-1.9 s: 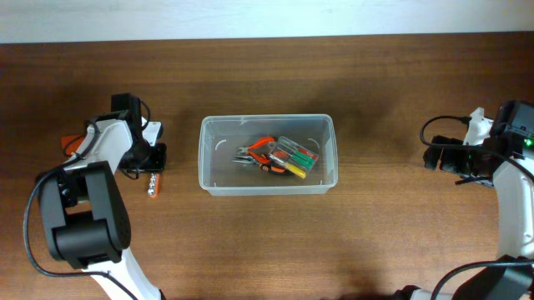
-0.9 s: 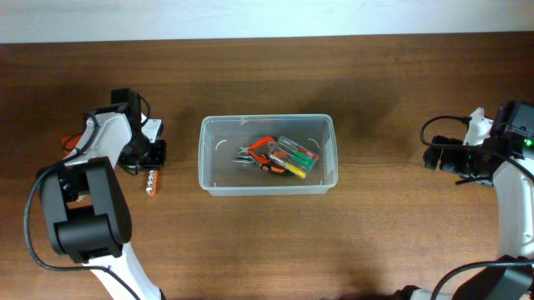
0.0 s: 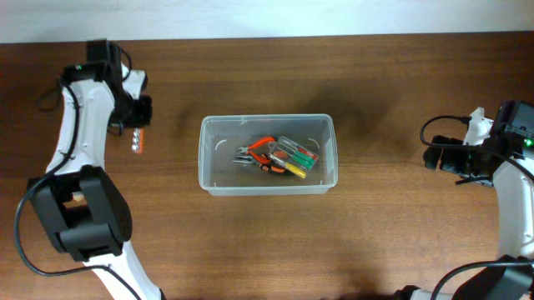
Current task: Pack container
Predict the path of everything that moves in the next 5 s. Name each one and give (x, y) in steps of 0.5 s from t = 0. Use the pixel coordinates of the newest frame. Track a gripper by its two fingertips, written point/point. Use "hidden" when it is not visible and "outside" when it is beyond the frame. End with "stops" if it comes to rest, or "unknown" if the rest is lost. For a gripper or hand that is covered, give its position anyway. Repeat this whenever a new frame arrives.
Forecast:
orange socket rail: (139, 130) (195, 104) (229, 125) (234, 134) (236, 140) (237, 146) (238, 151) (239, 155) (239, 157) (237, 162) (231, 158)
robot's left gripper: (139, 121)/(144, 121) (191, 91)/(195, 92) (237, 119)/(241, 121) (238, 131)/(242, 134) (241, 129)/(244, 132) (241, 142)/(244, 145) (240, 152)/(243, 154) (243, 151)/(246, 153) (243, 152)/(247, 155) (241, 151)/(248, 157) (241, 139)/(251, 146)

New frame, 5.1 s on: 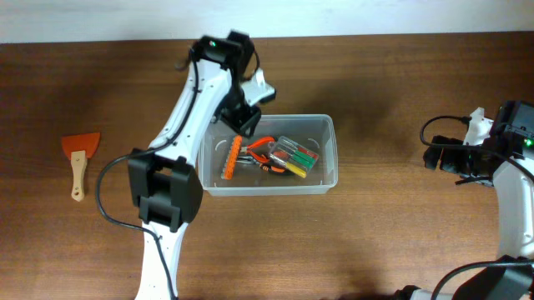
robot's left gripper: (240, 128)/(251, 136) (175, 88)/(197, 96) (100, 96)/(137, 94) (74, 143)/(115, 133) (50, 154)/(91, 145) (59, 160)/(98, 153) (31, 159)/(72, 148) (45, 179)/(89, 169) (23, 159)/(70, 151) (40, 170)/(82, 165) (53, 168)/(94, 167)

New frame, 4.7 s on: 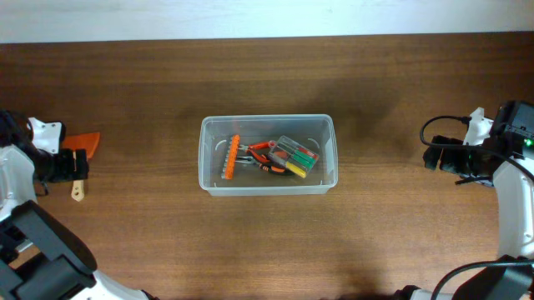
robot's left gripper: (43, 172)/(85, 168) (55, 166)/(96, 165) (47, 167)/(89, 162) (50, 170)/(91, 165) (56, 172)/(95, 167) (58, 170)/(96, 165) (55, 172)/(94, 166) (59, 177)/(98, 171) stops

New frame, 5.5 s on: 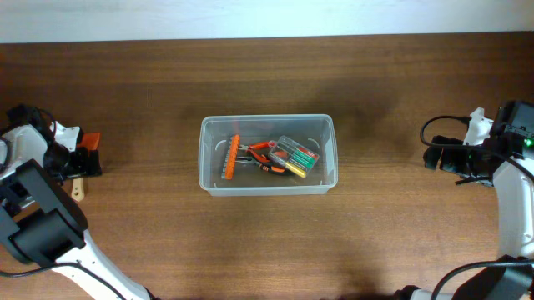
orange scraper with wooden handle: (80, 161) (80, 161) (81, 160) (79, 155) (72, 143) (100, 101) (191, 92) (264, 107) (282, 140) (282, 143) (275, 151)
robot's left gripper: (63, 178)/(98, 173) (69, 177)/(91, 174) (76, 176)/(85, 175) (77, 176)/(84, 175) (64, 154)/(71, 153) (85, 110)/(91, 111) (182, 80)/(187, 83) (257, 115)/(260, 119) (263, 144)/(266, 148) (264, 146)/(266, 150) (260, 151)/(267, 160)

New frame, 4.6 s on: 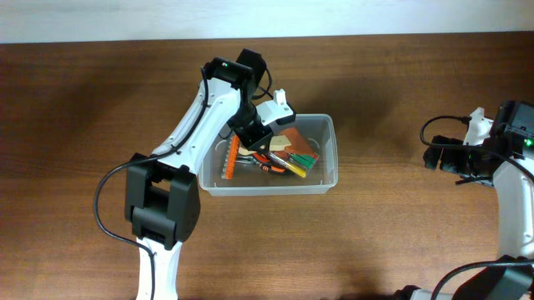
orange scraper with wooden handle: (282, 143) (274, 153) (265, 163) (260, 169) stops
robot's left gripper: (264, 147)/(266, 151) (259, 150)/(268, 162) (260, 128)/(274, 144) (201, 48)/(240, 73) (192, 109)/(241, 142) (162, 195)/(213, 220) (151, 218)/(203, 243) (162, 185)/(211, 217) (143, 179)/(193, 194) (134, 187)/(182, 194) (138, 195)/(183, 200)

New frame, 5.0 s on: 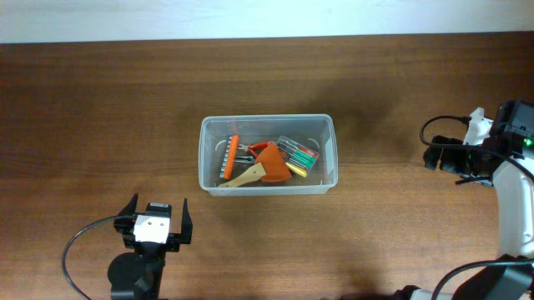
robot's right gripper: (425, 156)/(465, 168) (425, 155)/(465, 168) (425, 156)/(465, 168) (426, 155)/(465, 167) (459, 83)/(508, 90) (453, 81)/(526, 74) (393, 167)/(454, 148) (385, 184)/(443, 167) (373, 183)/(425, 166) (363, 184)/(409, 171) (359, 190)/(402, 179)

